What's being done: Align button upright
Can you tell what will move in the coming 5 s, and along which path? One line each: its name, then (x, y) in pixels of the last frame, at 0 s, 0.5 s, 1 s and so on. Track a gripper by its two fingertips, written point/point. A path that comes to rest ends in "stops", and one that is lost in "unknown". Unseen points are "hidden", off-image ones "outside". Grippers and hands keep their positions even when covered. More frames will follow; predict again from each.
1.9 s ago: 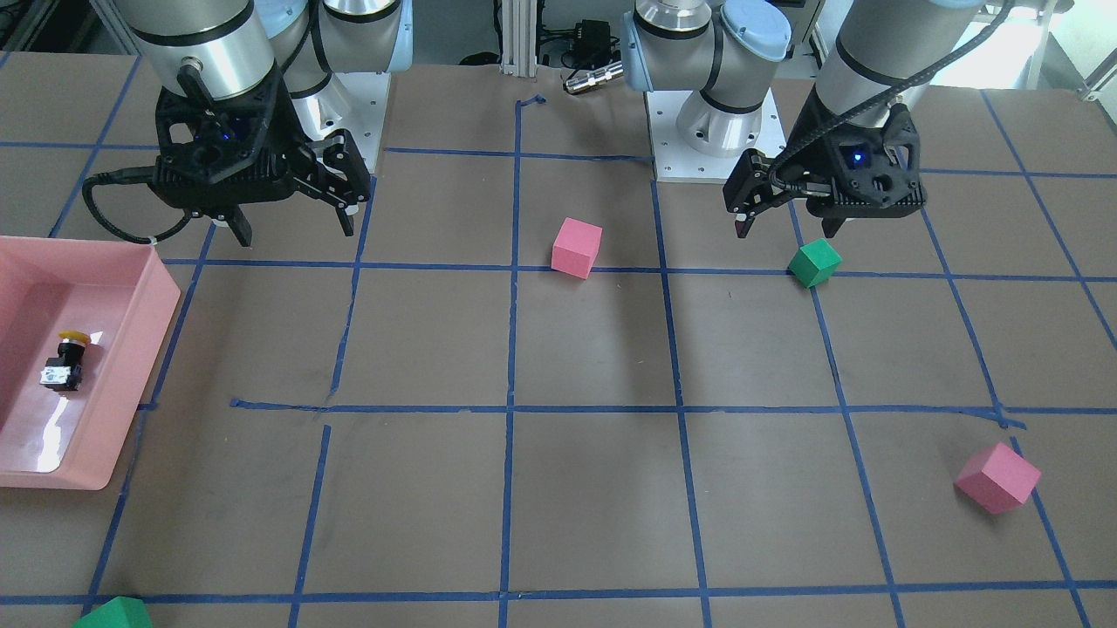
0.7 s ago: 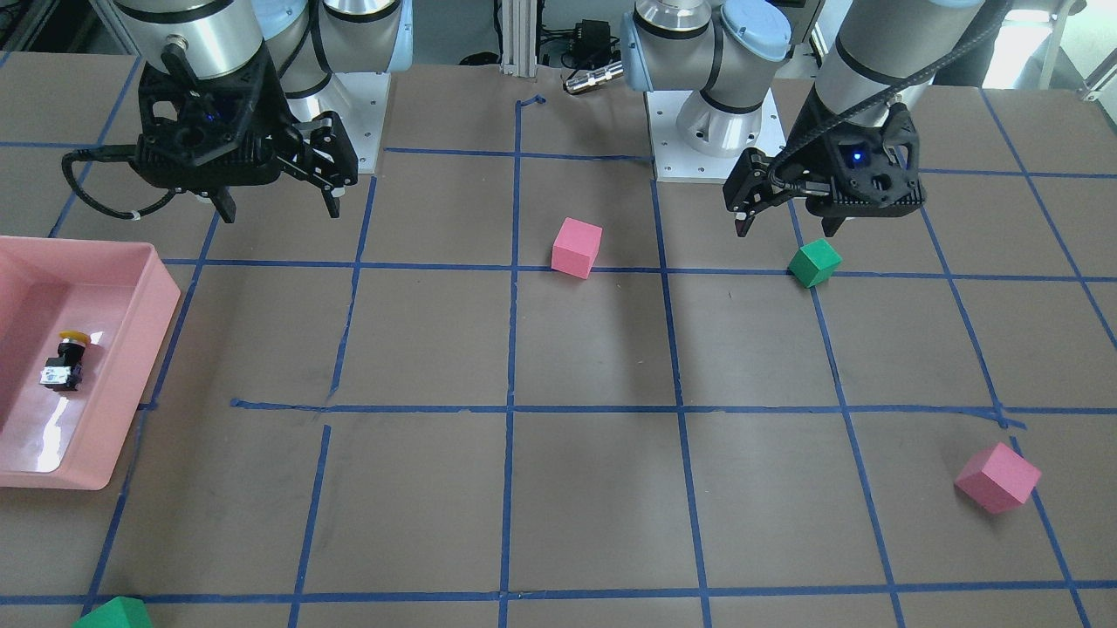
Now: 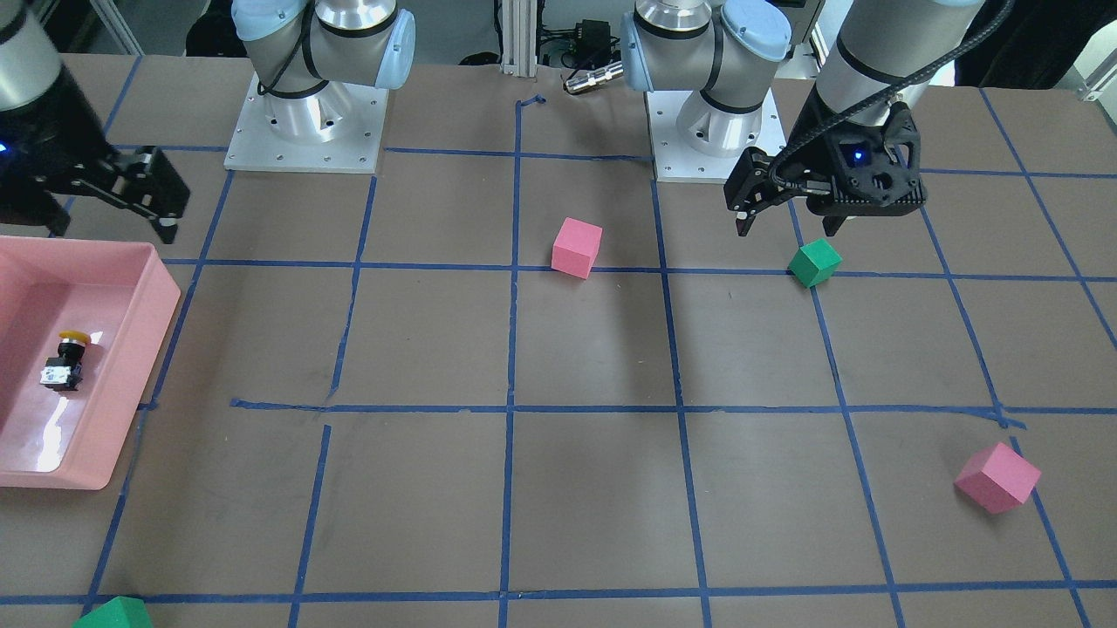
robot's right gripper: (171, 236)/(72, 229) (17, 281)/outside (28, 314)/outside (38, 338)/outside (35, 330)/outside (55, 342)/outside (80, 368)/(12, 365) (85, 376)/(21, 373) (90, 375)/(25, 373) (82, 375)/(15, 371) (85, 370)/(17, 366)

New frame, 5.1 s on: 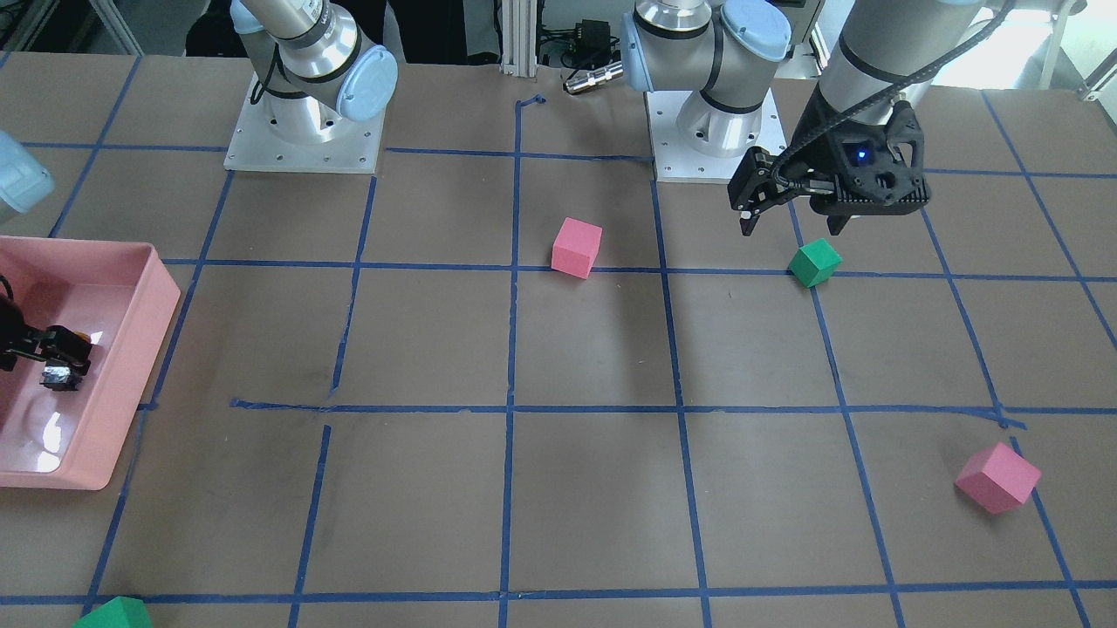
robot's right gripper: (86, 369)/(19, 365) (90, 364)/(23, 361) (89, 361)/(29, 359) (78, 363)/(50, 362) (67, 365)/(50, 364) (52, 354)/(52, 354) (75, 360)/(56, 360) (98, 379)/(54, 380) (115, 378)/(65, 379) (114, 379)/(56, 380) (97, 384)/(34, 383)

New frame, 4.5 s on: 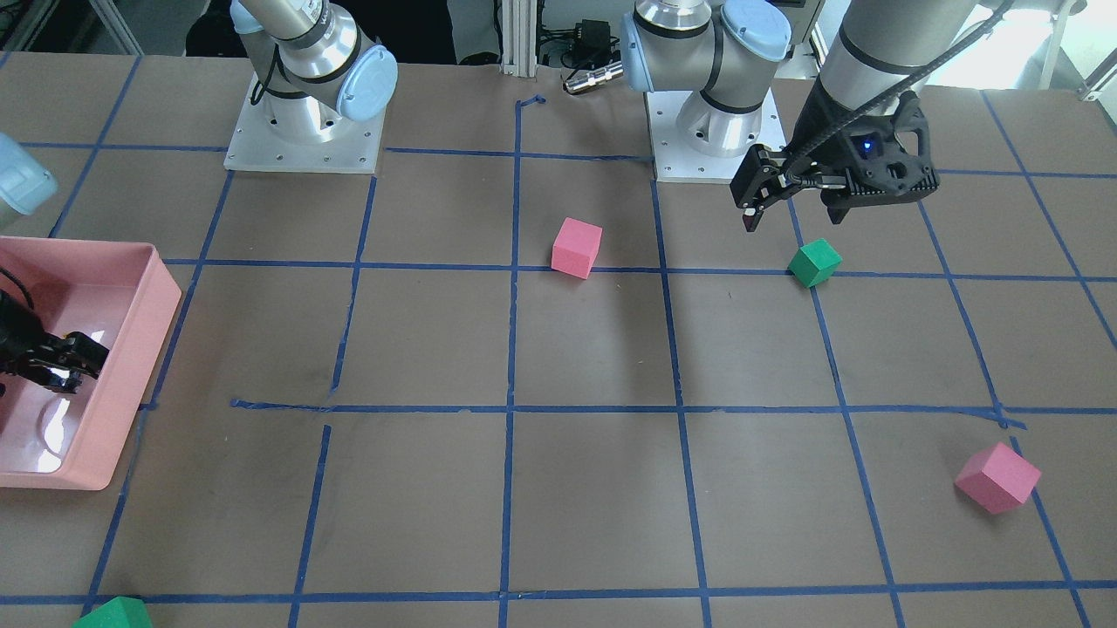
robot's left gripper: (828, 218)/(751, 226) (827, 215)/(746, 216) (832, 211)/(750, 209) stops
robot's right gripper: (113, 380)/(55, 380) (97, 384)/(33, 383) (88, 377)/(22, 376) (102, 366)/(36, 367) (112, 366)/(48, 368) (111, 364)/(47, 366) (110, 361)/(44, 364) (118, 357)/(54, 361) (102, 359)/(35, 362) stops

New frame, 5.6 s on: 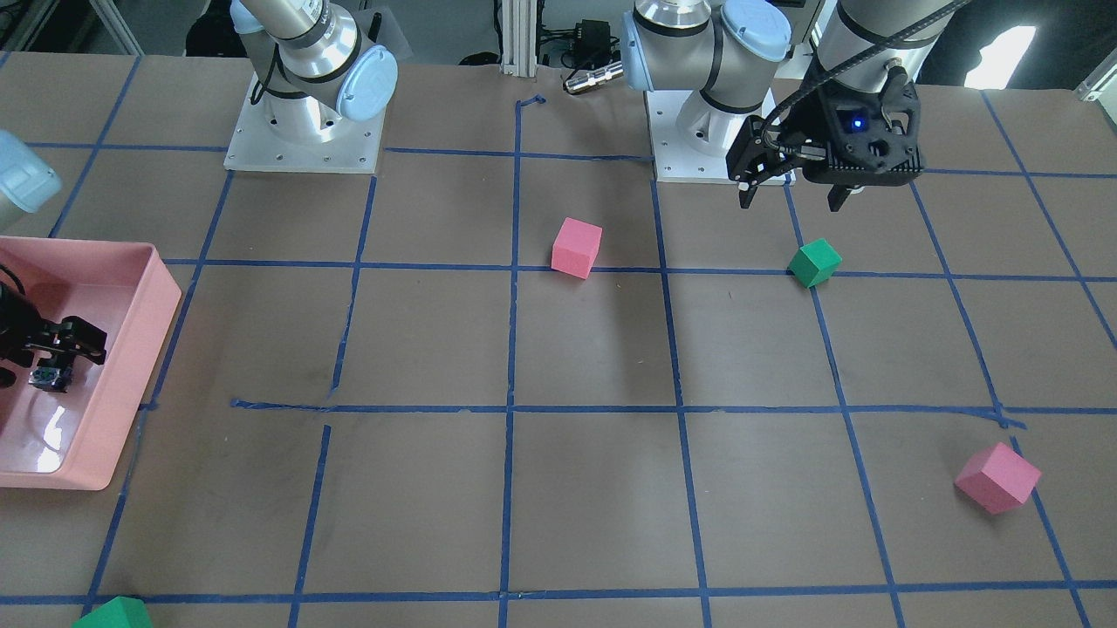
black push button with yellow cap: (56, 365) (63, 363) (71, 362) (78, 361) (61, 356) (28, 341) hidden hidden hidden hidden hidden
robot's right gripper: (104, 359)/(37, 361) (118, 366)/(54, 370) (118, 367)/(60, 371) (104, 368)/(77, 370) (87, 365)/(58, 366) (33, 346)/(0, 346) (73, 352)/(36, 352) (288, 366)/(252, 369) (455, 366)/(425, 375) (518, 367)/(492, 376) (533, 368)/(508, 377)

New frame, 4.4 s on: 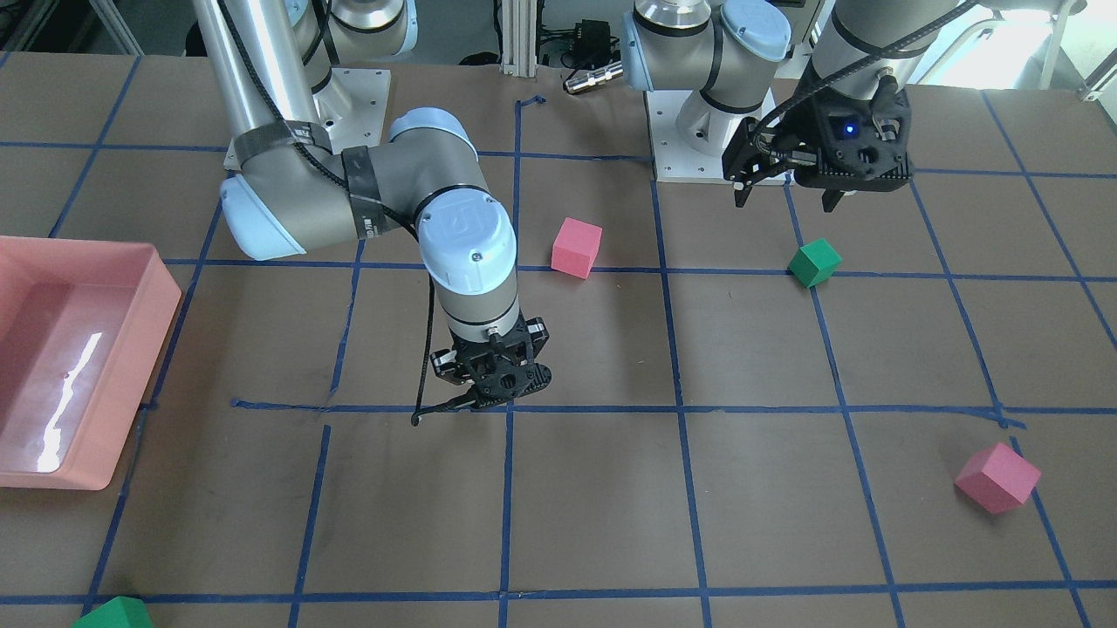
robot's left gripper: (821, 205)/(741, 202) (821, 203)/(742, 201) (810, 188)/(734, 189) (788, 172)/(716, 174) (779, 176)/(709, 180) (741, 212)/(673, 211) (677, 255)/(613, 249) (624, 285)/(560, 278) (595, 314)/(533, 307) (578, 336)/(518, 330) (571, 359)/(513, 354)
robot's right gripper: (509, 366)/(482, 376) (529, 369)/(504, 377) (540, 369)/(515, 377) (543, 369)/(515, 378) (555, 352)/(497, 373) (479, 296)/(408, 312) (368, 231)/(281, 239) (348, 223)/(260, 231) (332, 222)/(241, 228) stops

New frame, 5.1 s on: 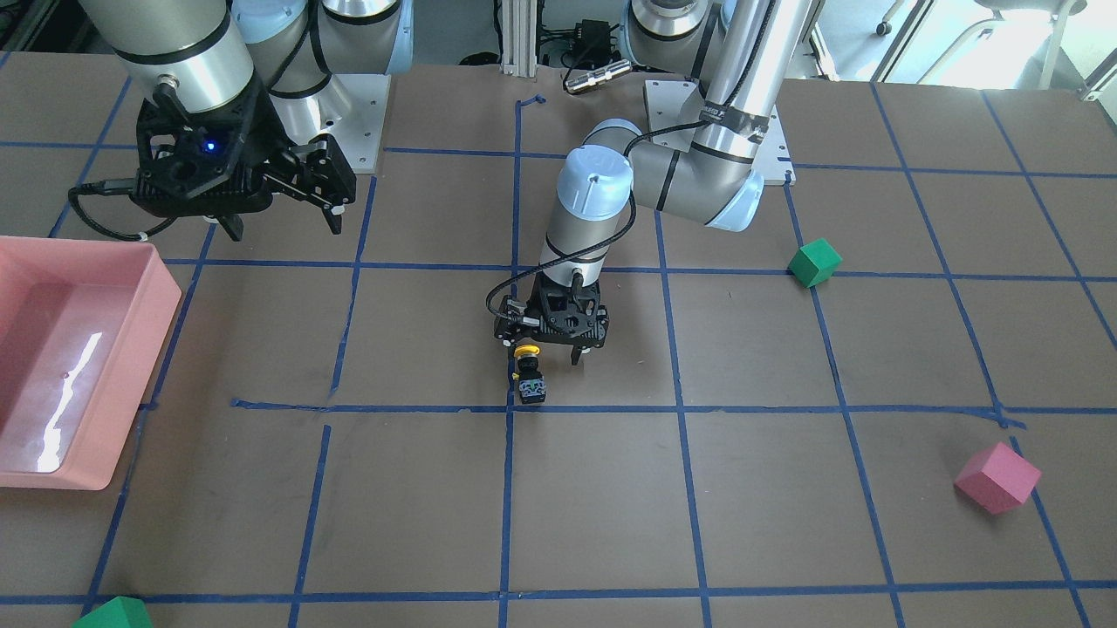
black push button with yellow cap: (529, 375) (529, 375) (529, 375) (530, 365) (532, 352) (533, 339) (522, 320) (513, 322) (508, 328) (514, 337) (521, 347)
robot's left gripper: (571, 361)/(512, 356) (563, 376)/(504, 371) (555, 371)/(501, 366) (538, 364)/(513, 363) (531, 342)/(507, 344) (536, 316)/(512, 324) (519, 303)/(501, 317) (489, 289)/(476, 307) (500, 309)/(489, 328) (506, 328)/(498, 349) (515, 334)/(509, 355)

